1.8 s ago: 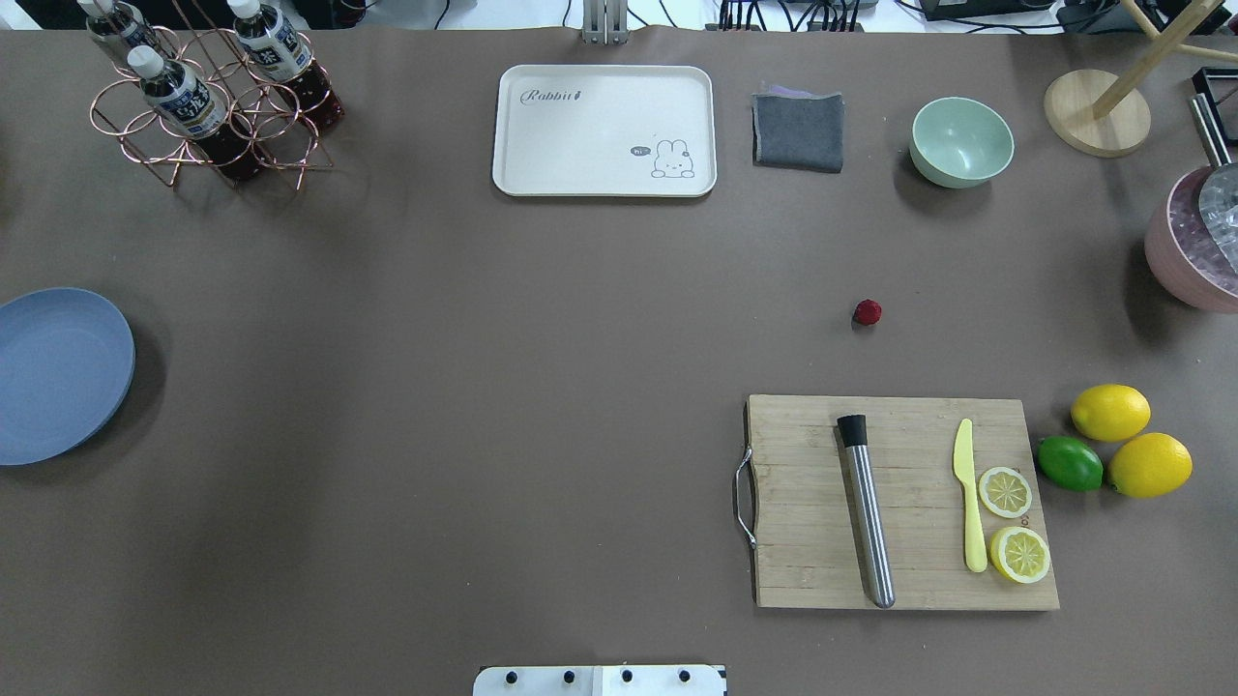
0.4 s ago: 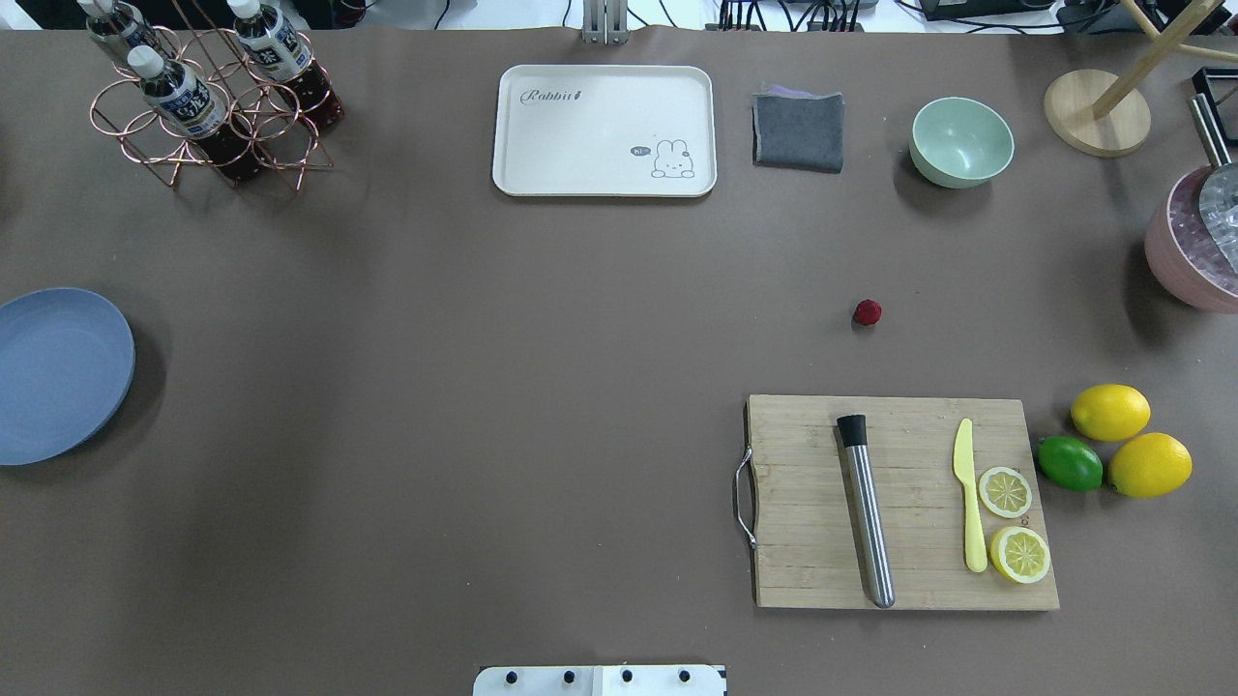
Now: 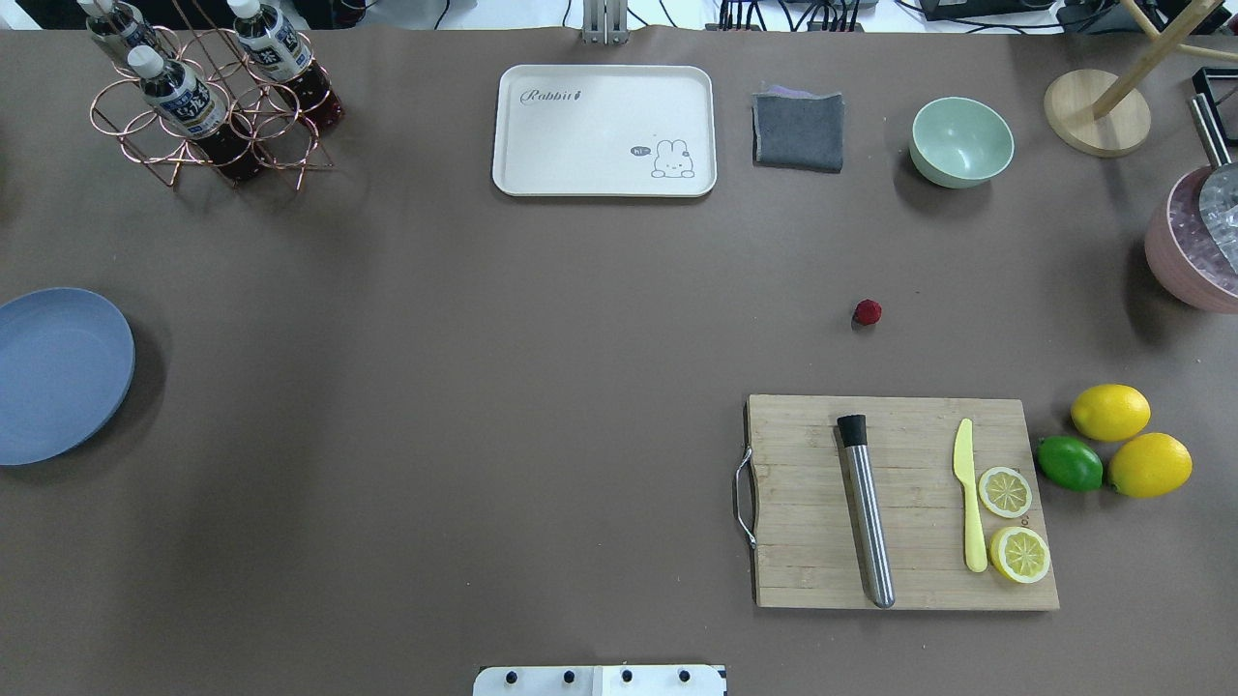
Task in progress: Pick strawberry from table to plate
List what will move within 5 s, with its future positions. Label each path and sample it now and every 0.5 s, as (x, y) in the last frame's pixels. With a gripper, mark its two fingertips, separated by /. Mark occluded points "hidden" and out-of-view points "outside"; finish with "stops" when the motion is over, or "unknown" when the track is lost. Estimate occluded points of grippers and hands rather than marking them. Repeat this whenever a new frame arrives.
blue round plate: (37, 377) (37, 377) (37, 377) (37, 377) (37, 377) (37, 377) (32, 389) (76, 381) (194, 266) (362, 274) (545, 330)
robot's left gripper: outside outside outside outside outside outside outside outside (103, 263)/(105, 262) (314, 264)/(317, 262) (467, 342)/(470, 341)
robot's right gripper: outside outside outside outside outside (1219, 185)/outside (1217, 183)/outside (1216, 181)/outside (1164, 174)/outside (1039, 193)/(1115, 199) (943, 226)/(1015, 234)

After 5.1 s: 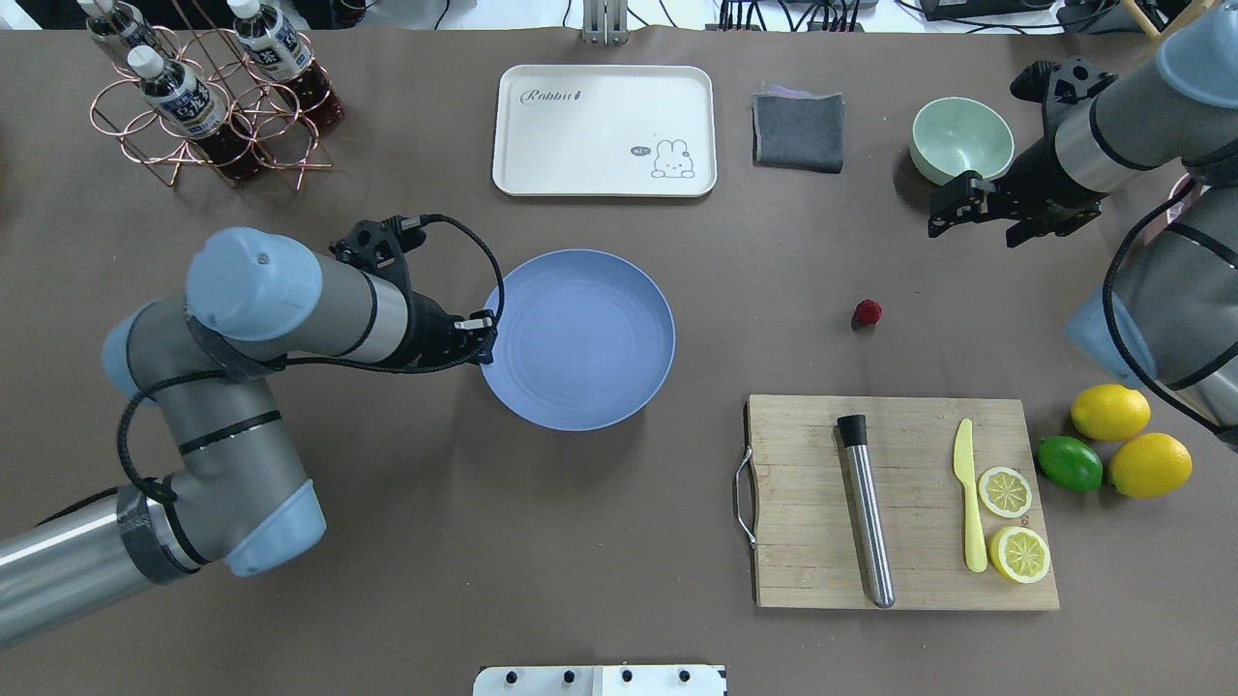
blue round plate: (578, 340) (588, 356) (592, 367) stops
small red strawberry: (867, 313) (867, 313) (867, 313) (867, 313) (867, 313) (865, 313) (820, 308) (775, 304) hidden hidden hidden
robot's left gripper: (482, 353)/(485, 352) (503, 375)/(505, 374) (477, 374)/(519, 361) (455, 362)/(519, 341) (449, 353)/(514, 334) (442, 343)/(507, 326) (353, 275)/(419, 273) (253, 199)/(323, 196) (95, 183)/(164, 193) outside/(48, 206) outside/(28, 215)
robot's right gripper: (933, 231)/(1005, 239) (895, 259)/(967, 267) (872, 275)/(943, 282) (855, 283)/(922, 287) (842, 298)/(907, 301) (847, 313)/(880, 315) (843, 310)/(866, 311) (785, 290)/(810, 292) (675, 333)/(700, 335) (601, 360)/(627, 362) (582, 353)/(607, 355)

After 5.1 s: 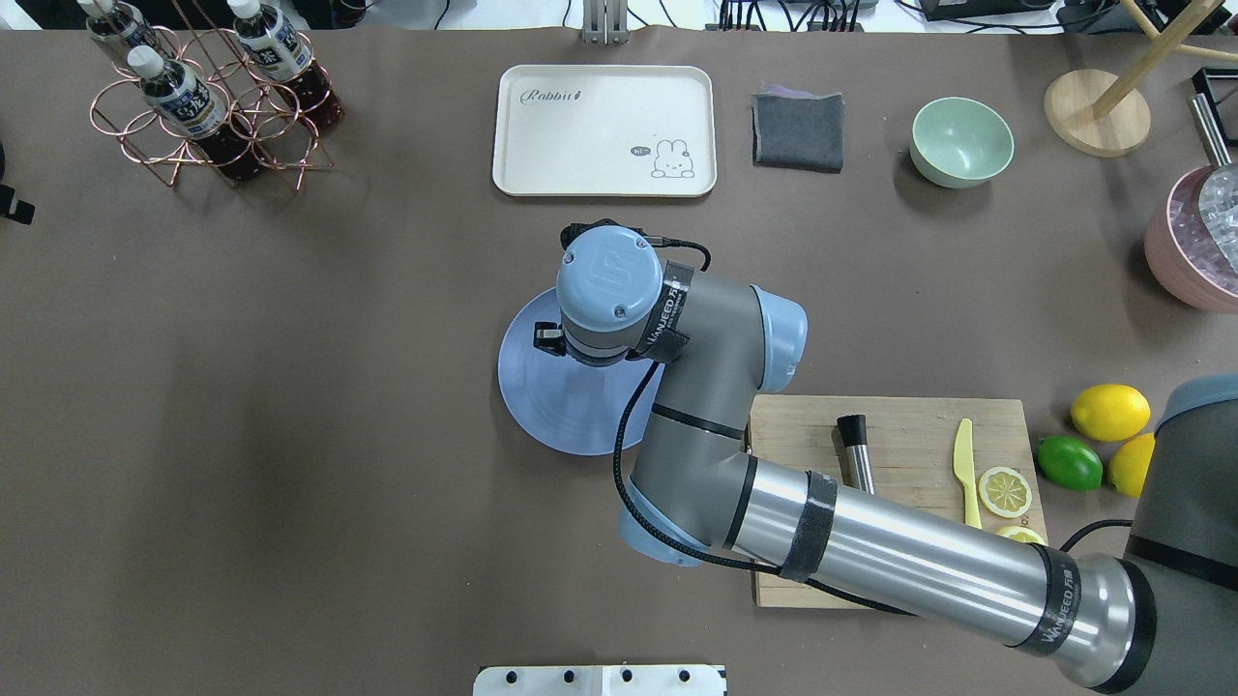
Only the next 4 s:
robot's left gripper: outside/(27, 215) outside/(27, 216) outside/(11, 215) outside outside outside outside stops
robot's right gripper: (582, 354)/(606, 355) (563, 363)/(610, 366) (620, 303)/(700, 313) (958, 240)/(1047, 230) outside outside outside stops

